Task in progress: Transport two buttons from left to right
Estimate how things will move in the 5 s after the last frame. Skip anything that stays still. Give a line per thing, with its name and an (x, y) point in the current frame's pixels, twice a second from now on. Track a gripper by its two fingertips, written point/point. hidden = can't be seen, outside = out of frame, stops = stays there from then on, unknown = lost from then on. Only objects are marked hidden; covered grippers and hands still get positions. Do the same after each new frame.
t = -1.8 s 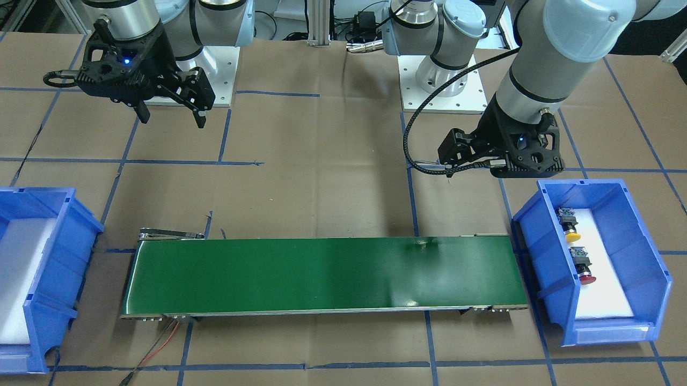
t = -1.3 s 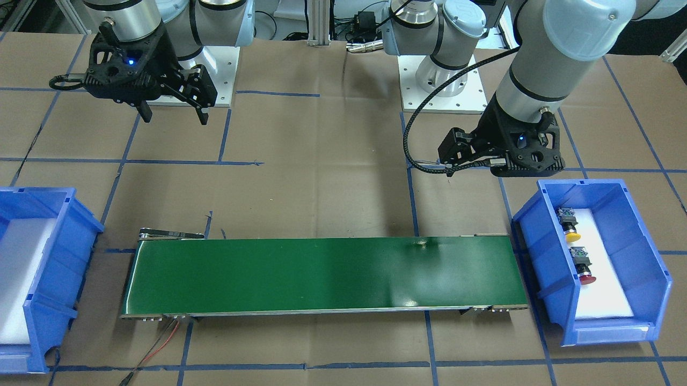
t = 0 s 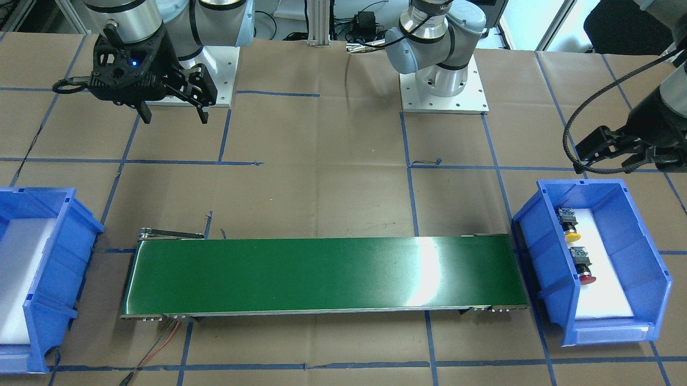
yellow push button: (569, 224) (569, 224) (569, 224) (569, 224) (569, 224) (569, 224) (571, 223) (598, 217) (589, 219) (564, 224) (540, 229)
robot's left gripper: (622, 170)/(577, 170) (642, 165)/(600, 165) (620, 188)/(581, 188) (601, 212)/(564, 212) (584, 223)/(550, 222) (578, 223)/(545, 223) (572, 224)/(557, 225) (600, 224)/(584, 225) (638, 208)/(620, 209) (631, 208)/(611, 209) (550, 224)/(530, 226)

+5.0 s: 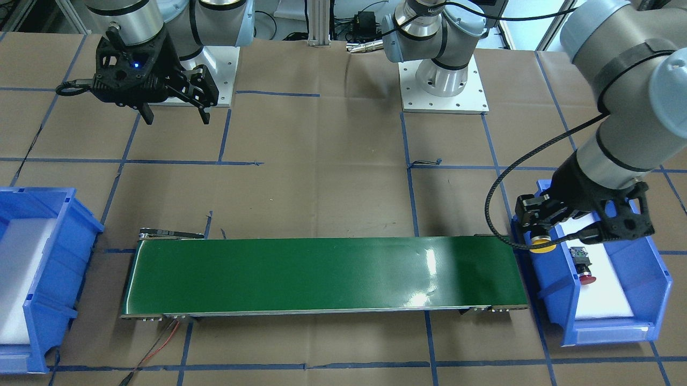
yellow push button: (538, 229) (506, 245) (474, 260) (454, 268) (445, 268) (433, 269) (423, 269) (413, 269) (403, 269) (392, 270) (381, 270)
robot's left gripper: (544, 225)/(524, 228) (493, 247)/(475, 250) (467, 264)/(451, 267) (468, 262)/(445, 266) (494, 252)/(452, 259) (511, 219)/(465, 227) (556, 216)/(509, 222) (626, 213)/(581, 217) (644, 220)/(602, 221) (629, 243)/(590, 245) (608, 256)/(572, 258)

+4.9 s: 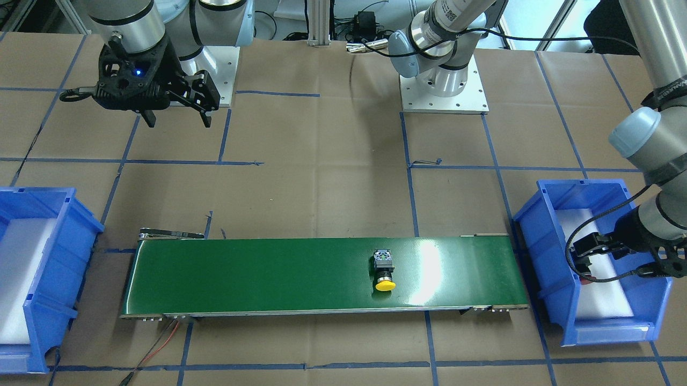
yellow push button: (383, 270) (373, 270) (363, 270) (353, 270) (341, 271) (328, 271) (316, 271) (305, 271) (293, 272) (282, 272) (271, 272)
red push button: (582, 265) (582, 265) (582, 264) (586, 260) (601, 241) (616, 222) (584, 223) (536, 235) (508, 253) (490, 264) (481, 270)
robot's left gripper: (612, 255)/(575, 257) (598, 256)/(563, 258) (596, 261)/(564, 262) (589, 263)/(574, 264) (610, 254)/(593, 255) (627, 221)/(609, 221) (600, 221)/(581, 222) (536, 230)/(518, 233) (511, 243)/(493, 247) (494, 264)/(477, 268) (497, 263)/(471, 268)
robot's right gripper: (207, 125)/(157, 125) (207, 126)/(157, 125) (208, 126)/(157, 125) (208, 125)/(158, 125) (208, 126)/(158, 125) (208, 126)/(158, 125) (208, 126)/(158, 125) (208, 126)/(158, 126) (208, 130)/(158, 130) (212, 157)/(164, 157) (211, 224)/(161, 225)

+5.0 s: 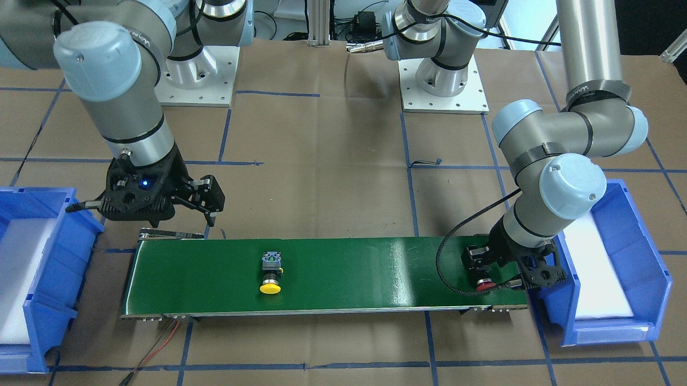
yellow push button: (270, 272) (258, 272) (246, 273) (235, 273) (226, 273) (217, 274) (210, 274) hidden hidden hidden hidden
red push button: (480, 270) (469, 271) (458, 271) (447, 272) (440, 272) (429, 272) (417, 273) (407, 273) (397, 273) (389, 273) (378, 274)
robot's left gripper: (498, 262)/(470, 268) (516, 242)/(475, 250) (516, 194)/(473, 201) (497, 161)/(452, 167) stops
robot's right gripper: (212, 228)/(162, 228) (218, 249)/(171, 247) (232, 255)/(188, 252) (241, 263)/(199, 260) (245, 269)/(205, 266) (237, 273)/(209, 271) (213, 273)/(192, 273) (110, 250)/(85, 250) outside (10, 249)/outside (32, 244)/(11, 246)

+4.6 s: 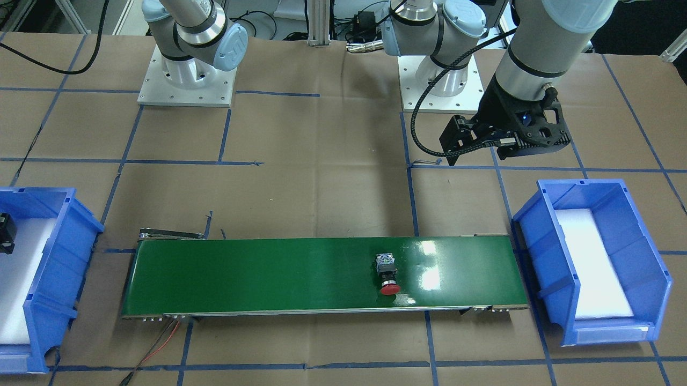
red push button: (386, 273) (375, 274) (364, 274) (353, 274) (344, 274) (333, 275) (320, 275) (308, 276) (297, 276) (286, 276) (276, 276)
robot's right gripper: (15, 248)/outside (38, 243)/(18, 245) (55, 238)/(36, 240) (58, 238)/(28, 240) (38, 240)/outside outside (41, 233)/outside (106, 219)/(49, 217) (143, 196)/(90, 192) (158, 196)/(108, 192) (184, 211)/(135, 209)

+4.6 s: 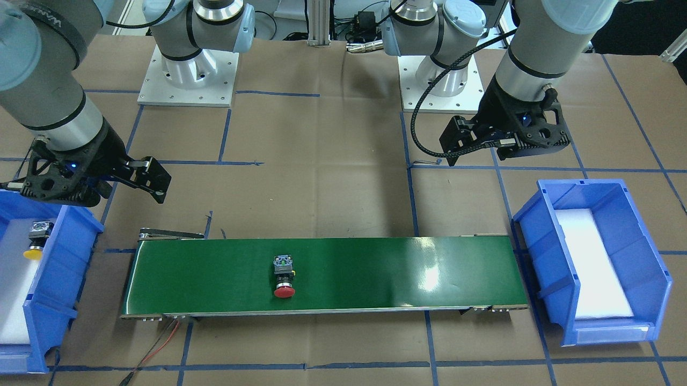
red push button: (283, 276) (273, 276) (262, 277) (251, 277) (239, 278) (229, 278) (217, 279) (180, 277) (21, 253) (2, 262) (3, 276)
robot's right gripper: (163, 198)/(114, 193) (189, 217)/(140, 216) (207, 228)/(159, 229) (224, 246)/(179, 248) (243, 258)/(199, 260) (249, 265)/(209, 267) (228, 268)/(209, 269) (161, 255)/(138, 256) (38, 232)/(11, 233) outside (7, 270)/outside

